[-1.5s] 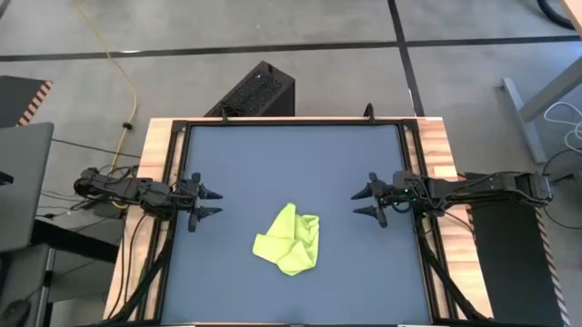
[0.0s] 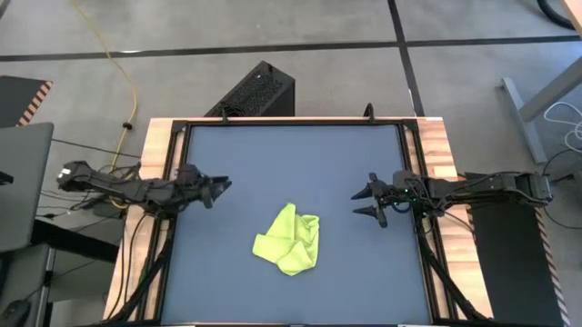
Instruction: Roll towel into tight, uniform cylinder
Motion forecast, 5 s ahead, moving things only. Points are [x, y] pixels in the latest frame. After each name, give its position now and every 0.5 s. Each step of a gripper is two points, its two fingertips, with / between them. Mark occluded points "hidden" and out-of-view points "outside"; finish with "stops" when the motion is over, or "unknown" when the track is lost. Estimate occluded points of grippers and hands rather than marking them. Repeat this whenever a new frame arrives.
lime green towel: [290, 241] [290, 241] [290, 241] [287, 236] [284, 229] [281, 223] [276, 220] [283, 213] stops
robot's left gripper: [230, 177]/[233, 182] [277, 199]/[279, 209] [294, 198]/[298, 208] [289, 199]/[294, 209] [291, 208]/[291, 208] [273, 200]/[273, 200] [272, 206]/[272, 206] [280, 204]/[280, 204] [283, 179]/[283, 179] [281, 186]/[281, 186] [259, 185]/[259, 185]
robot's right gripper: [352, 211]/[351, 198] [348, 199]/[346, 189] [348, 188]/[345, 179] [349, 196]/[345, 186] [335, 197]/[334, 186] [317, 217]/[313, 205] [302, 207]/[301, 194] [303, 191]/[303, 191] [338, 168]/[338, 167] [317, 182]/[317, 181] [315, 174]/[315, 167]

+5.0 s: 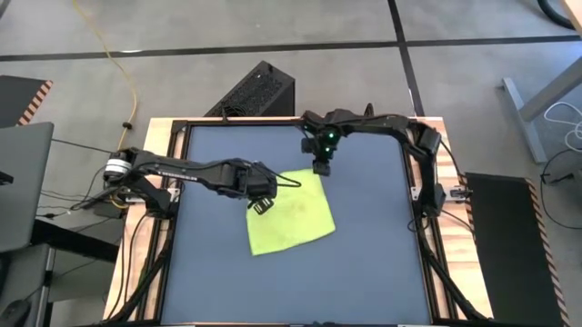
lime green towel: [287, 212] [287, 212] [288, 211] [288, 203] [288, 188] [308, 206] [314, 217] [307, 219] stops
robot's left gripper: [259, 185]/[259, 185] [259, 186]/[259, 186] [259, 187]/[259, 187] [255, 173]/[255, 173] [249, 159]/[249, 159] [282, 199]/[282, 199] [272, 196]/[272, 196] [270, 215]/[270, 215] [274, 239]/[274, 239] [268, 232]/[268, 232] [266, 190]/[266, 190]
robot's right gripper: [315, 174]/[315, 167] [310, 173]/[311, 165] [313, 173]/[314, 167] [316, 163]/[316, 163] [317, 151]/[317, 151] [349, 183]/[349, 183] [336, 182]/[335, 182] [341, 195]/[341, 195] [347, 220]/[347, 220] [341, 221]/[341, 221] [329, 196]/[329, 196]

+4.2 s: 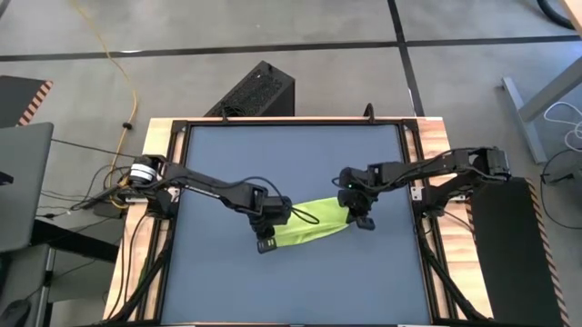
robot's left gripper: [273, 238]/[273, 238] [267, 214]/[267, 214] [267, 199]/[267, 199] [274, 235]/[274, 235] [273, 242]/[273, 242] [270, 240]/[270, 240] [265, 240]/[266, 245] [263, 205]/[268, 215] [266, 203]/[271, 210] [261, 207]/[266, 215] [271, 200]/[271, 200]
robot's right gripper: [346, 223]/[346, 222] [338, 219]/[338, 219] [333, 197]/[333, 196] [341, 219]/[341, 219] [342, 222]/[342, 221] [344, 223]/[343, 217] [334, 199]/[333, 191] [333, 204]/[332, 196] [331, 205]/[330, 197] [331, 204]/[330, 198] [333, 191]/[333, 191]

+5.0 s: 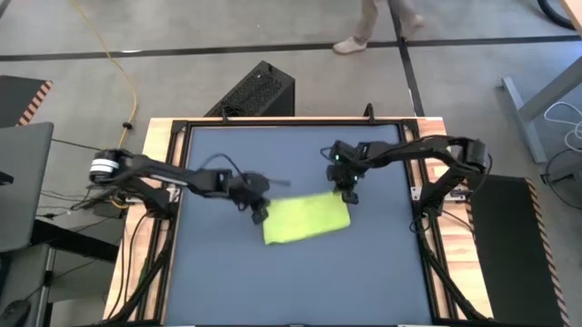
lime green towel: [305, 217] [296, 160] [299, 221] [296, 224] stops
robot's left gripper: [271, 200]/[271, 200] [267, 176]/[267, 176] [278, 252]/[278, 252] [269, 253]/[269, 253] [253, 227]/[255, 236] [310, 213]/[313, 221] [332, 217]/[333, 224] [330, 220]/[331, 227] [324, 231]/[324, 231] stops
robot's right gripper: [333, 191]/[333, 191] [333, 167]/[333, 167] [343, 212]/[341, 207] [337, 209]/[335, 198] [328, 205]/[327, 196] [329, 200]/[329, 194] [330, 205]/[329, 200] [326, 206]/[325, 203] [326, 200]/[326, 200] [327, 194]/[327, 194] [330, 194]/[330, 194]

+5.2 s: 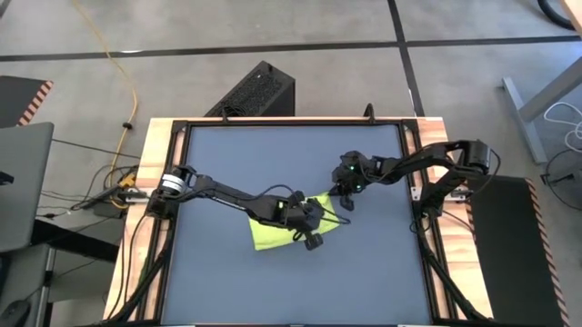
lime green towel: [292, 223] [297, 221] [301, 214] [300, 214] [299, 214] [300, 215] [311, 221] [321, 227] [329, 231] [333, 232] [320, 216]
robot's left gripper: [320, 222]/[320, 222] [310, 237]/[310, 237] [314, 219]/[314, 219] [277, 232]/[277, 232] [272, 233]/[272, 233] [267, 233]/[267, 233] [266, 233]/[266, 233] [265, 233]/[265, 233] [284, 227]/[284, 227] [302, 230]/[302, 230] [301, 185]/[301, 185]
robot's right gripper: [331, 194]/[331, 194] [341, 197]/[341, 197] [341, 206]/[341, 203] [345, 210]/[344, 205] [330, 212]/[330, 207] [320, 217]/[320, 215] [340, 238]/[340, 238] [354, 256]/[354, 250] [375, 248]/[375, 240] [364, 226]/[364, 221] [363, 230]/[362, 228]

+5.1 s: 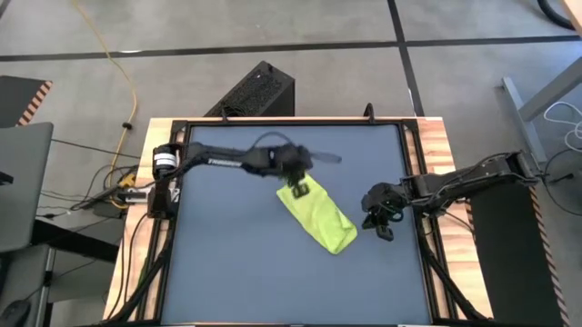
lime green towel: [316, 213] [316, 213] [316, 213] [316, 213] [316, 213] [317, 201] [317, 193] stops
robot's left gripper: [306, 172]/[306, 172] [317, 215]/[317, 215] [294, 228]/[294, 228] [291, 206]/[291, 206] [282, 196]/[282, 196] [280, 194]/[280, 194] [303, 201]/[303, 201] [314, 227]/[315, 231] [316, 224]/[318, 234] [315, 224]/[319, 234] [317, 228]/[317, 228]
robot's right gripper: [362, 228]/[362, 226] [348, 196]/[348, 194] [344, 211]/[344, 209] [320, 187]/[320, 186] [295, 186]/[295, 185] [309, 163]/[309, 163] [324, 153]/[324, 152] [325, 181]/[325, 181] [328, 208]/[328, 208] [332, 217]/[332, 217] [331, 215]/[331, 215]

